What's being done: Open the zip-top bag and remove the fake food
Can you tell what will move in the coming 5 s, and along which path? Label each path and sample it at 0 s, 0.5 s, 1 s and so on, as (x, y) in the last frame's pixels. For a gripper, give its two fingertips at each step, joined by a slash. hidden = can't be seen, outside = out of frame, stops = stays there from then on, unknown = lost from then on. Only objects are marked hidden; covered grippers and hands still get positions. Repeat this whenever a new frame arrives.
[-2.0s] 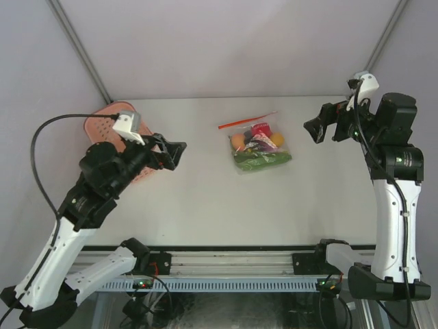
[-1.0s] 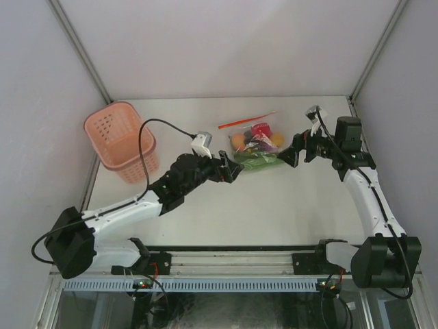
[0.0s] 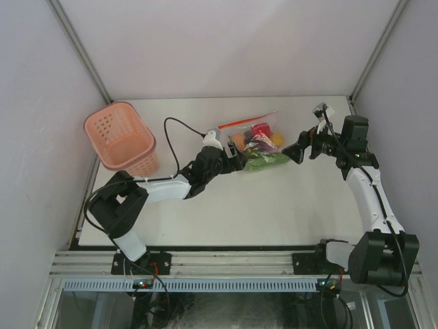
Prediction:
clear zip-top bag of fake food with orange zipper: (257, 143) (257, 143) (257, 143) (250, 143) (243, 148) (246, 152) (243, 153) (243, 156) (242, 160) (242, 161) (242, 164)
robot's left gripper: (229, 160)/(246, 157) (225, 154)/(242, 150) (233, 156)/(247, 153) (236, 152)/(236, 152) (232, 161)/(232, 161) (228, 162)/(228, 162) (224, 165)/(224, 165) (223, 170)/(223, 170) (223, 172)/(223, 172) stops
robot's right gripper: (283, 150)/(298, 139) (283, 150)/(298, 140) (283, 150)/(297, 140) (282, 151)/(297, 141) (278, 155)/(288, 145) (277, 155)/(284, 146) (277, 164)/(282, 148) (267, 168)/(268, 142) (255, 136)/(255, 119) (253, 144)/(253, 134) (253, 143)/(253, 143)

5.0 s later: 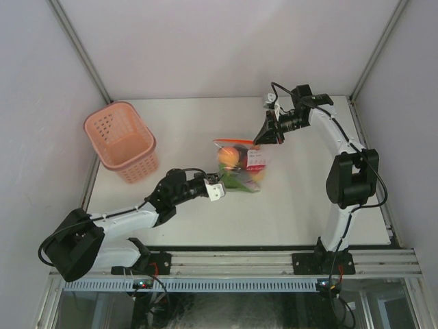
clear zip-top bag of fake food with orange zipper: (242, 164) (248, 162) (251, 162) (252, 164) (251, 166) (249, 165) (246, 162) (244, 158) (247, 154) (250, 159) (250, 165)
robot's left gripper: (222, 174)/(222, 174) (216, 163)/(221, 174) (201, 149)/(215, 158) (221, 140)/(231, 134) (226, 146)/(237, 136) (227, 150)/(236, 142) (236, 140)/(236, 140) (242, 133)/(242, 133) (257, 121)/(257, 121) (261, 136)/(261, 136) (263, 140)/(263, 140)
robot's right gripper: (253, 143)/(253, 143) (258, 141)/(258, 141) (262, 142)/(262, 142) (260, 144)/(260, 143) (255, 145)/(255, 145) (248, 151)/(248, 151) (247, 155)/(247, 155) (258, 168)/(258, 148) (260, 180)/(251, 155) (245, 172)/(232, 153) (244, 166)/(239, 160)

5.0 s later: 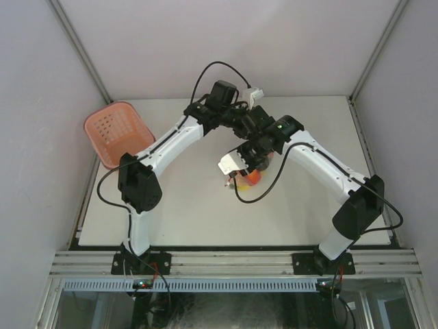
clear zip-top bag of fake food with orange zipper: (250, 164) (253, 170) (255, 173) (258, 173) (260, 174) (260, 172) (260, 171) (261, 174) (261, 175) (260, 175) (257, 175)
robot's left gripper: (263, 140)/(263, 140) (248, 138)/(254, 140) (211, 131)/(225, 146) (226, 150)/(237, 174) (239, 147)/(250, 167) (248, 154)/(253, 163) (251, 159)/(251, 159) (253, 161)/(253, 161) (254, 163)/(254, 163) (252, 163)/(252, 163) (249, 161)/(249, 161)
robot's right gripper: (244, 167)/(239, 160) (244, 165)/(244, 165) (255, 158)/(255, 158) (258, 154)/(258, 154) (257, 157)/(257, 157) (257, 157)/(257, 157) (258, 159)/(258, 153) (242, 171)/(240, 153) (237, 162)/(237, 157) (238, 159)/(238, 158) (241, 157)/(241, 156)

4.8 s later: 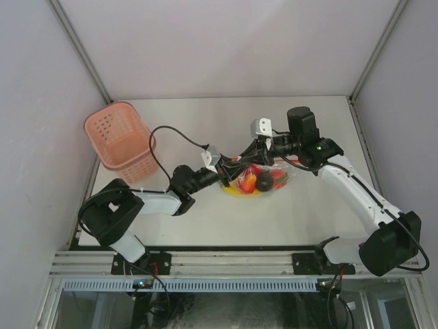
clear zip-top bag of fake food with orange zipper: (259, 175) (254, 174) (250, 173) (247, 171) (245, 169) (245, 169) (243, 168) (242, 168) (242, 169) stops
robot's left gripper: (250, 162)/(250, 162) (246, 159)/(246, 159) (242, 158)/(242, 158) (238, 155)/(238, 155) (234, 154)/(234, 154) (231, 153)/(231, 153) (227, 152)/(227, 152) (226, 151)/(226, 151) (224, 154)/(224, 154) (224, 154)/(224, 154) (228, 158)/(228, 158)
robot's right gripper: (240, 158)/(240, 157) (243, 156)/(243, 155) (247, 155)/(247, 154) (254, 152)/(254, 151) (259, 151)/(259, 149) (265, 149)/(265, 148) (272, 148)/(272, 147) (277, 148)/(277, 147) (283, 149)/(283, 148) (287, 151)/(288, 147) (269, 160)/(272, 142)

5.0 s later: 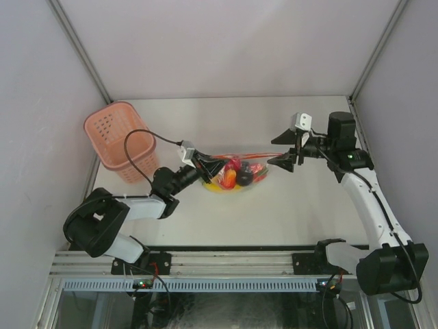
clear zip-top bag of fake food with orange zipper: (240, 171) (243, 172) (244, 172) (245, 172) (251, 170) (283, 155) (288, 159) (279, 168) (278, 168) (276, 169) (269, 173)
robot's left gripper: (229, 158)/(229, 158) (234, 158)/(234, 158) (235, 158)/(235, 158) (236, 159)/(236, 159) (236, 159)/(236, 159) (246, 126)/(254, 134) (228, 153)/(237, 156) (234, 165)/(245, 163) (250, 163)/(254, 162) (241, 169)/(241, 169) (225, 175)/(226, 175)
robot's right gripper: (267, 160)/(270, 143) (252, 157)/(256, 144) (252, 154)/(256, 144) (253, 154)/(256, 145) (252, 155)/(252, 155) (286, 127)/(286, 127) (268, 146)/(268, 146) (262, 149)/(262, 149) (262, 148)/(262, 148) (263, 151)/(263, 151) (260, 153)/(260, 152)

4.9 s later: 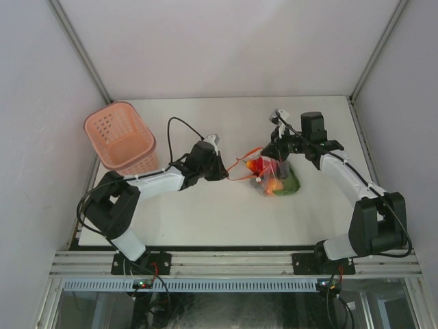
robot's left gripper: (226, 174)/(227, 174) (220, 167)/(226, 167) (239, 163)/(244, 164) (250, 167)/(256, 169) (251, 165)/(260, 168) (254, 162)/(265, 167) (254, 162)/(265, 168) (252, 163)/(266, 169) stops
robot's right gripper: (262, 152)/(262, 152) (258, 153)/(258, 153) (258, 153)/(258, 153) (257, 154)/(257, 154) (255, 155)/(255, 155) (254, 159)/(256, 155) (266, 152)/(269, 147) (276, 145)/(276, 145) (275, 152)/(275, 152) (271, 157)/(271, 157) (268, 162)/(268, 162)

